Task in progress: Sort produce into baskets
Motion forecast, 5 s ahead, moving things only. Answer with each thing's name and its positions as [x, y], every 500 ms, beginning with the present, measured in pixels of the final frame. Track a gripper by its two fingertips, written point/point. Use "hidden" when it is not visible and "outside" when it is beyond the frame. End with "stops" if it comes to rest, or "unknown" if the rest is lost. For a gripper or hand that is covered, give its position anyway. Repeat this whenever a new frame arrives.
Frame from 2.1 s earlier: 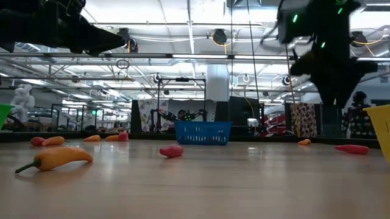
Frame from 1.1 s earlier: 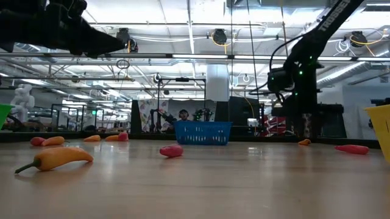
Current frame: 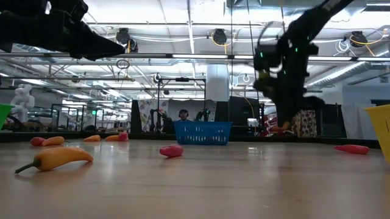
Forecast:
small orange pepper: [280, 128] [336, 85] hidden hidden hidden hidden hidden hidden hidden hidden hidden
robot's left gripper: [125, 50]/[123, 49] [125, 50]/[123, 49] [125, 50]/[123, 48] [125, 49]/[123, 47] [125, 49]/[123, 48] [125, 52]/[123, 50] [122, 65]/[123, 64] [97, 90]/[100, 89] [88, 122]/[92, 122] [91, 135]/[95, 136] [92, 142]/[96, 143]
robot's right gripper: [283, 129]/[284, 129] [318, 84]/[319, 86] outside outside [349, 49]/[361, 69] [206, 38]/[210, 52] [125, 64]/[127, 67] [129, 76]/[134, 80] [142, 82]/[144, 87] [153, 81]/[152, 87] [154, 81]/[153, 88]

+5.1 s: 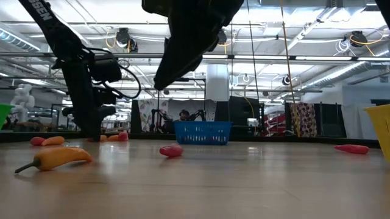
orange pepper: [97, 139] [97, 134] [154, 66] [321, 46] hidden hidden hidden hidden hidden hidden hidden
robot's left gripper: [93, 142]/[96, 143] [94, 136]/[95, 136] [153, 71]/[153, 68] [315, 57]/[316, 54] outside outside outside [223, 92]/[220, 93] [142, 94]/[140, 96] [124, 118]/[120, 120] [126, 132]/[123, 134]
robot's right gripper: [157, 83]/[157, 90] [220, 101]/[216, 107] [317, 33]/[306, 44] outside outside outside outside outside outside outside outside/[311, 0]

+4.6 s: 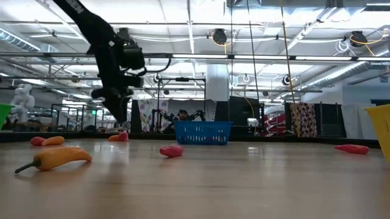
red pepper: [123, 137] [123, 137] [124, 137] [178, 108] [195, 108] hidden hidden hidden hidden hidden hidden
robot's left gripper: [124, 121]/[121, 122] [125, 133]/[122, 135] [125, 134]/[125, 134] [178, 107]/[178, 107] [195, 106]/[195, 107] [193, 108]/[193, 110] [154, 86]/[152, 87] [113, 89]/[113, 89] [104, 107]/[106, 108] [111, 85]/[114, 82] [61, 99]/[65, 97]
robot's right gripper: outside outside/[311, 0] outside/[307, 1] outside/[306, 1] outside outside [289, 7]/[288, 11] [192, 33]/[187, 41] [173, 111]/[167, 109] [155, 112]/[151, 110] [161, 118]/[156, 115]

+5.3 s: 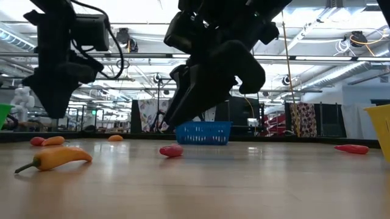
orange pepper: [54, 141] [54, 141] [54, 141] [66, 137] [77, 132] [190, 64] [294, 35] hidden hidden hidden hidden
robot's left gripper: [54, 118]/[60, 117] [61, 125]/[67, 124] [57, 135]/[62, 136] [58, 143]/[62, 144] [87, 132]/[88, 133] [187, 58]/[187, 56] [335, 25]/[336, 22] outside outside [266, 83]/[268, 76] [161, 42]/[159, 40]
robot's right gripper: [171, 125]/[165, 123] [176, 129]/[169, 126] [176, 129]/[169, 126] [186, 135]/[180, 133] [219, 114]/[213, 117] [305, 64]/[299, 65] [377, 40]/[369, 43] outside [388, 28]/[378, 30] [375, 25]/[367, 27] [313, 8]/[309, 13]

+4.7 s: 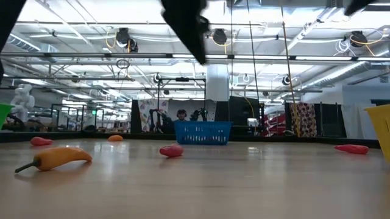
orange pepper: [115, 138] [115, 138] [115, 138] [115, 138] [117, 137] [124, 130] [132, 123] [216, 59] hidden hidden hidden
robot's left gripper: [205, 67]/[202, 63] [137, 49]/[137, 48] [110, 106]/[115, 106] [112, 131]/[117, 132] [111, 139]/[116, 140] [115, 140]/[115, 140] [129, 126]/[129, 126] [215, 68]/[214, 68] outside outside outside
robot's right gripper: [349, 14]/[345, 17] [283, 22]/[277, 28] [240, 35]/[234, 46] [242, 38]/[234, 47] [242, 65]/[236, 70] [245, 71]/[239, 76] [250, 71]/[245, 79] [309, 70]/[304, 83] [363, 15]/[355, 40] [380, 41]/[373, 59] [370, 54]/[362, 68]

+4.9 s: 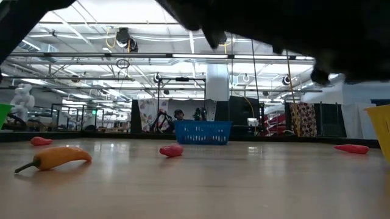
red pepper: [171, 151] [171, 151] [171, 151] [171, 151] [171, 151] [168, 145] [183, 106] [254, 58] [348, 38] hidden hidden
robot's left gripper: outside [228, 72]/[226, 75] [118, 66]/[118, 69] [116, 64]/[118, 64] [118, 65]/[119, 64] [117, 69]/[117, 68] [116, 70]/[117, 69] [116, 71]/[116, 71] [116, 70]/[117, 69] [120, 62]/[120, 59] [120, 60]/[120, 56]
robot's right gripper: [379, 51]/[370, 66] [330, 56]/[320, 63] [220, 54]/[210, 56] [175, 107]/[163, 107] [174, 146]/[160, 142] [172, 160]/[164, 157] [170, 113]/[169, 113] [254, 62]/[253, 63] [369, 18]/[365, 21] outside outside

